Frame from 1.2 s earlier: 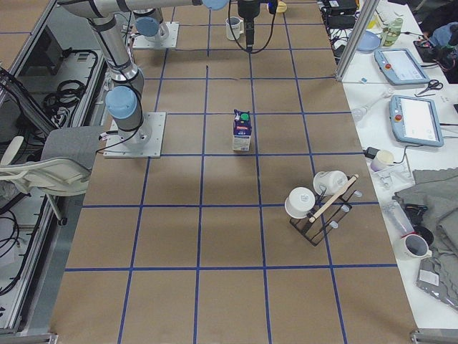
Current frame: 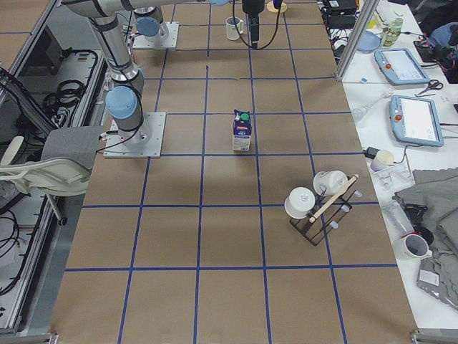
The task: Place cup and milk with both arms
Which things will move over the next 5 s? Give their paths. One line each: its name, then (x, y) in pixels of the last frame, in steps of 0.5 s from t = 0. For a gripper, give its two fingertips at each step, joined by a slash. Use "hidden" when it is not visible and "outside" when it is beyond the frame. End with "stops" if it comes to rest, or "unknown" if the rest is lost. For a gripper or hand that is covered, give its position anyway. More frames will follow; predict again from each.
white mug: (233, 29) (233, 29) (233, 29) (233, 29) (233, 29) (233, 29) (233, 29) (234, 28) (234, 38) (233, 50) (224, 62)
robot's left gripper: outside outside outside outside outside/(236, 5) (232, 9)/(234, 17) (229, 19)/(230, 22) (231, 21)/(231, 21) (237, 25)/(237, 25) (228, 41)/(228, 41) (219, 54)/(219, 54)

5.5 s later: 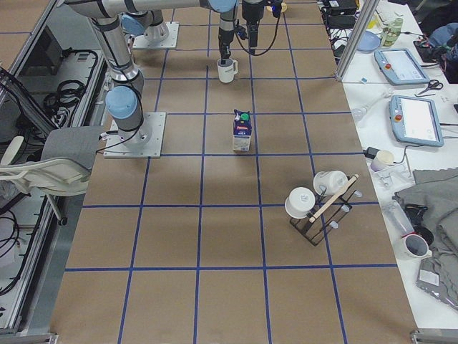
blue and white milk carton: (242, 131) (242, 131) (242, 131) (242, 131) (242, 131) (242, 131) (242, 131) (242, 131) (243, 131) (241, 116) (234, 96)
robot's left gripper: (222, 62)/(222, 62) (227, 50)/(230, 56) (242, 12)/(244, 20) outside outside outside stops
robot's right gripper: (251, 40)/(252, 53) (251, 40)/(252, 53) (251, 40)/(252, 54) (251, 43)/(252, 57) (255, 55)/(255, 68) (253, 82)/(254, 98) (244, 101)/(244, 118) (240, 112)/(240, 128) (241, 118)/(241, 125) (245, 100)/(245, 106) (235, 70)/(235, 76)

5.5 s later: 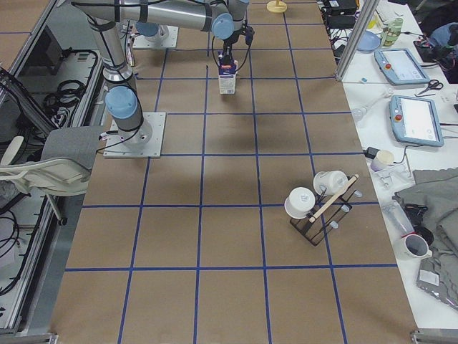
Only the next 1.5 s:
robot's right gripper: (224, 60)/(224, 66) (224, 62)/(223, 67) (225, 58)/(224, 70) (234, 45)/(233, 57)

